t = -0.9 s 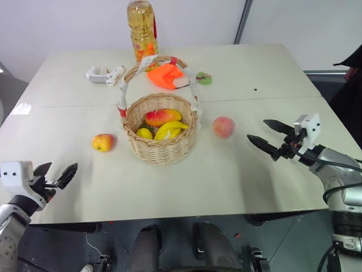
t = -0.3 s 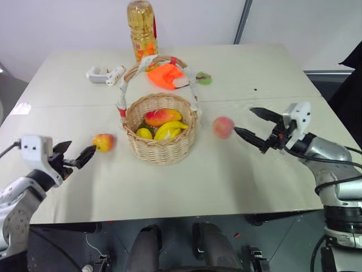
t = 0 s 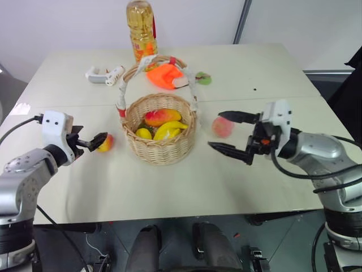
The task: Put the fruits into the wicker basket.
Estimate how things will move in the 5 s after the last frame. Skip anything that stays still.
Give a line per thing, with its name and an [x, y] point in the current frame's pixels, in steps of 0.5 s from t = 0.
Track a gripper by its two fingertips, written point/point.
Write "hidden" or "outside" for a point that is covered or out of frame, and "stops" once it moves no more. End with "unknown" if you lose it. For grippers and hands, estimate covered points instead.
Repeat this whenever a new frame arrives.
red and yellow apple: [103, 142] [103, 142] [103, 137] [126, 130] [143, 126] [151, 124] [151, 124] [152, 124] [150, 124] [160, 117] [203, 103]
pink peach: [223, 127] [223, 127] [225, 127] [225, 127] [225, 127] [225, 126] [222, 120] [191, 116] [177, 115] [187, 107] [231, 98]
wicker basket: [160, 119] [160, 119] [163, 119] [163, 119] [163, 119] [160, 119] [160, 119] [162, 119] [160, 119] [171, 111] [217, 98]
left gripper: [83, 126]/[107, 132] [99, 138]/[118, 144] [99, 132]/[114, 143] [122, 126]/[138, 141] [143, 124]/[159, 143] [149, 123]/[165, 144] [126, 124]/[143, 143] [120, 125]/[138, 145] [120, 121]/[139, 142] [123, 119]/[142, 139] [129, 118]/[147, 138]
right gripper: [218, 114]/[208, 142] [205, 122]/[197, 152] [209, 122]/[200, 151] [217, 120]/[206, 143] [225, 118]/[211, 133] [231, 116]/[216, 128] [226, 108]/[212, 125] [190, 102]/[176, 125] [192, 94]/[175, 110] [213, 85]/[200, 90] [257, 80]/[249, 81]

